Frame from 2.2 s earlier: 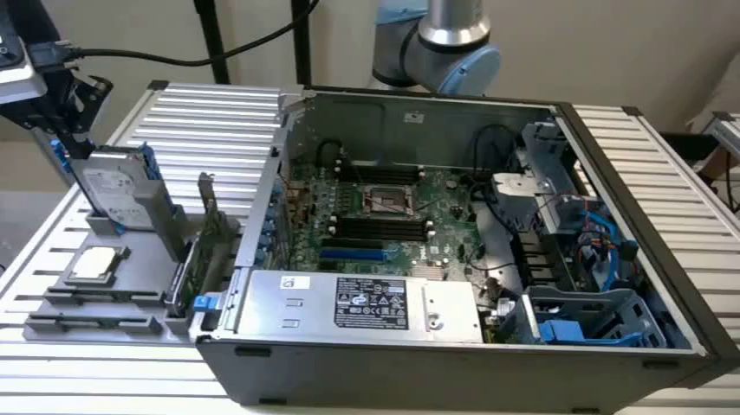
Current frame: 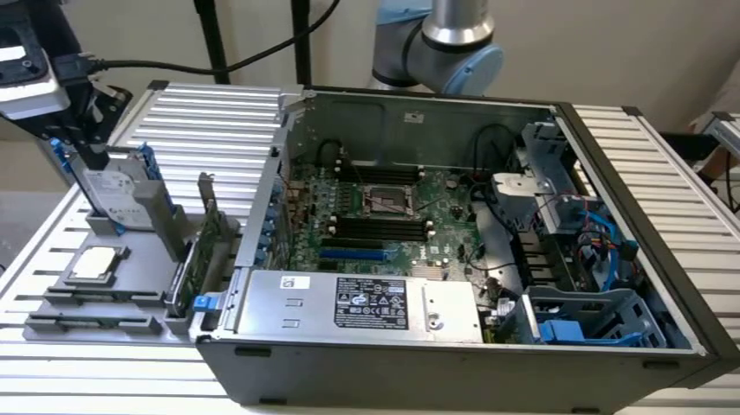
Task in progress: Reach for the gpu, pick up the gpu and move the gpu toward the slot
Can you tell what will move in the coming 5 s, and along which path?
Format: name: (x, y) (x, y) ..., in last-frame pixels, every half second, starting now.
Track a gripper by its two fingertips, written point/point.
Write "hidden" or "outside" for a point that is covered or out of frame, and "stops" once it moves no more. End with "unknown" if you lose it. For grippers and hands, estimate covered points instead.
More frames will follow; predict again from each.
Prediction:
black two-finger gripper: (94, 168)/(103, 166) (113, 177)/(122, 175) (132, 186)/(141, 184) (152, 195)/(161, 192) (171, 199)/(179, 197) (178, 201)/(186, 198) (178, 201)/(186, 198) (177, 200)/(187, 198) (172, 200)/(193, 199) (164, 197)/(201, 199) (159, 202)/(196, 204)

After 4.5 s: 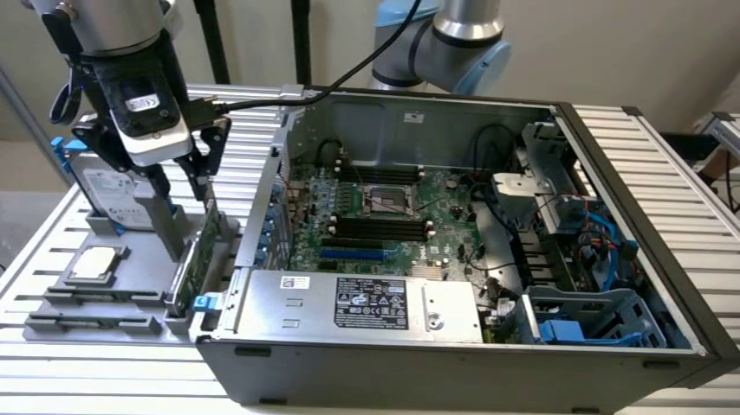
black two-finger gripper: (164, 197)/(201, 199) (159, 202)/(196, 204) (156, 210)/(193, 212) (153, 219)/(190, 220) (153, 228)/(190, 229) (156, 237)/(193, 237) (160, 243)/(196, 243) (165, 248)/(200, 247) (169, 253)/(202, 252) (173, 256)/(203, 255) (175, 258)/(203, 257)

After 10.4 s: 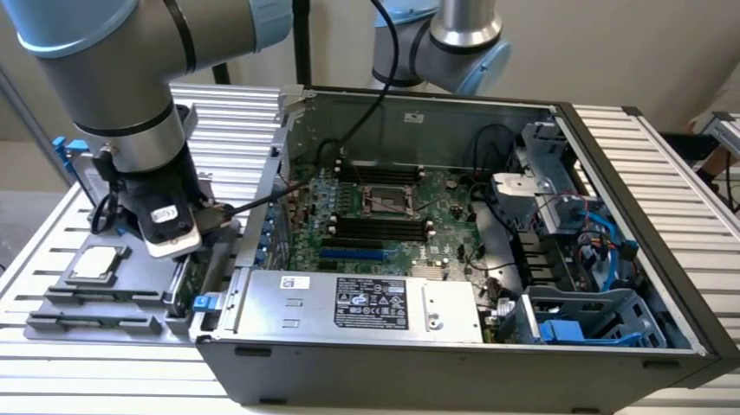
graphics card: (197, 254) (195, 254) (194, 254) (193, 253) (191, 252) (187, 248) (182, 242) (176, 236) (171, 227) (166, 216) (162, 202)
black two-finger gripper: (183, 257)/(198, 258) (183, 256)/(197, 257) (183, 256)/(197, 257) (181, 255)/(195, 256) (178, 253)/(192, 254) (173, 249)/(188, 250) (168, 240)/(183, 241) (164, 228)/(180, 229) (159, 217)/(176, 218) (154, 204)/(171, 206) (148, 187)/(166, 189)

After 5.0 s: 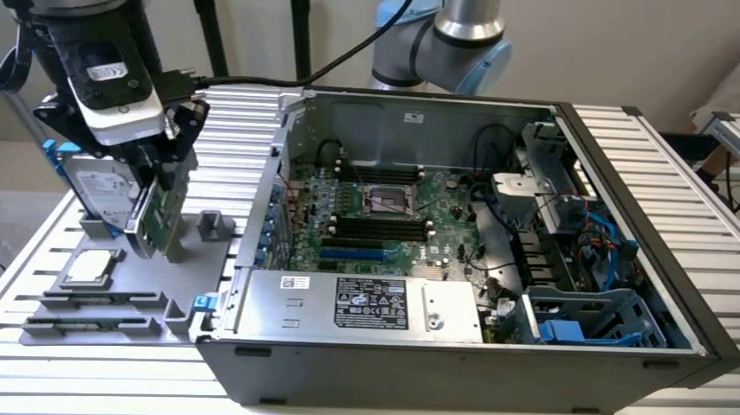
graphics card: (162, 202) (167, 189) (182, 180) (201, 168) (222, 159) (247, 155) (271, 151) (297, 148) (324, 146) (349, 145) (372, 147)
black two-finger gripper: (148, 187)/(166, 189) (154, 172)/(174, 174) (169, 157)/(190, 159) (190, 145)/(211, 146) (213, 137)/(235, 138) (238, 135)/(260, 136) (264, 133)/(286, 134) (290, 133)/(312, 134) (315, 131)/(337, 132) (339, 132)/(361, 133) (363, 135)/(384, 136)

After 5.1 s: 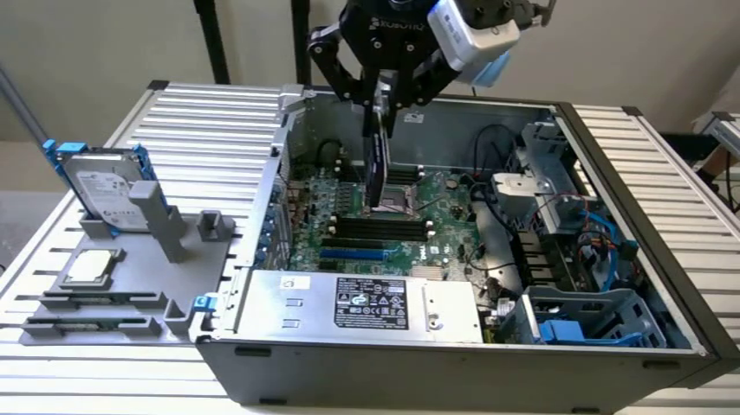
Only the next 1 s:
graphics card: (377, 148) (391, 152) (405, 156)
black two-finger gripper: (368, 136)/(388, 137) (382, 139)/(403, 141) (397, 142)/(417, 145)

